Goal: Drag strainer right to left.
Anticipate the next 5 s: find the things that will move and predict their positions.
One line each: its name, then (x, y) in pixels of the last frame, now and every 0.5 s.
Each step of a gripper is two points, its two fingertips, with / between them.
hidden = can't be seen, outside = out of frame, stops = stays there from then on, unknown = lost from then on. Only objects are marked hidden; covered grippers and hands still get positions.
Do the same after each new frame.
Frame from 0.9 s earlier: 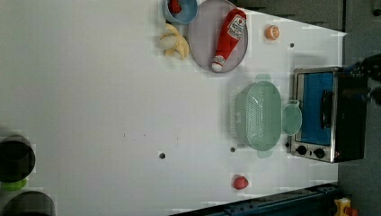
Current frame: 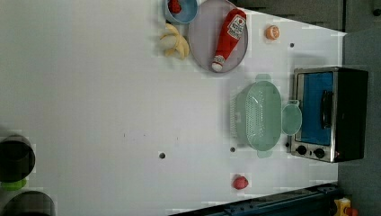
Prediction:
green oval strainer: (257, 116) (257, 116) (257, 116) (257, 116) (252, 115) (238, 115) (222, 114) (208, 114) (190, 111) (170, 112) (151, 113)
black robot gripper: outside outside (261, 108)/(268, 132) (249, 108)/(251, 134) (242, 107)/(243, 133) (226, 107)/(228, 134) (209, 107)/(210, 136) (192, 105)/(193, 136) (173, 101)/(175, 133) (149, 100)/(152, 132) (126, 101)/(128, 134)

